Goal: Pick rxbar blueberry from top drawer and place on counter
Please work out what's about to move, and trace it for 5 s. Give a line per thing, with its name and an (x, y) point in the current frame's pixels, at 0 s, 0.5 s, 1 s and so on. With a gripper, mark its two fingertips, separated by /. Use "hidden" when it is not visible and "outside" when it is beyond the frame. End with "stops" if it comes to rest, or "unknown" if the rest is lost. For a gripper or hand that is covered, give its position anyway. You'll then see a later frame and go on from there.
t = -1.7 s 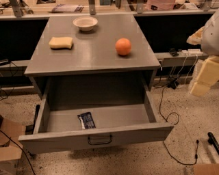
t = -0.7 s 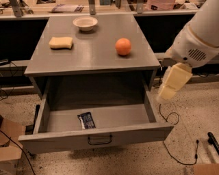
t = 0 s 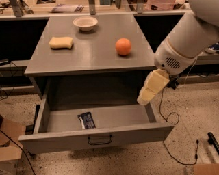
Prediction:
dark blue rxbar: (87, 121) (87, 121) (87, 121) (87, 121) (87, 121) (87, 121) (87, 121) (87, 122) (81, 125) (74, 128) (74, 128)
robot gripper with yellow fingers: (141, 103)/(156, 63) (126, 106)/(143, 72) (112, 110)/(129, 81) (102, 113)/(122, 88) (92, 117)/(114, 95) (83, 120)/(109, 103) (79, 123)/(107, 109) (80, 124)/(105, 110) (83, 124)/(95, 117) (83, 125)/(86, 124) (83, 122)/(86, 121)

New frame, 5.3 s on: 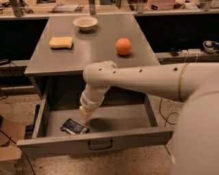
dark blue rxbar: (74, 128) (74, 128) (74, 128) (74, 128) (74, 128) (77, 128) (85, 127) (81, 129) (79, 130) (81, 129) (88, 125)
robot gripper with yellow fingers: (84, 119)/(87, 117) (80, 120)/(92, 112) (70, 125)/(99, 109) (64, 127)/(98, 113) (59, 129)/(97, 116) (67, 128)/(96, 118) (76, 123)/(89, 120) (74, 126)/(81, 124) (73, 127)/(78, 125) (75, 125)/(80, 123) (82, 118)/(86, 117)

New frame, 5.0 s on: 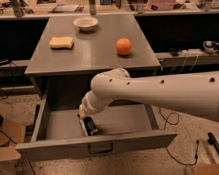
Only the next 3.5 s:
dark blue rxbar: (88, 125) (98, 114) (101, 94) (100, 69) (97, 57) (93, 51) (85, 41) (83, 41)
robot gripper with yellow fingers: (82, 118)/(86, 117) (91, 105)/(95, 103) (94, 85)/(99, 84) (93, 60)/(98, 59) (90, 49)/(94, 47) (86, 43)/(90, 42) (79, 33)/(83, 32) (78, 34)/(82, 32)

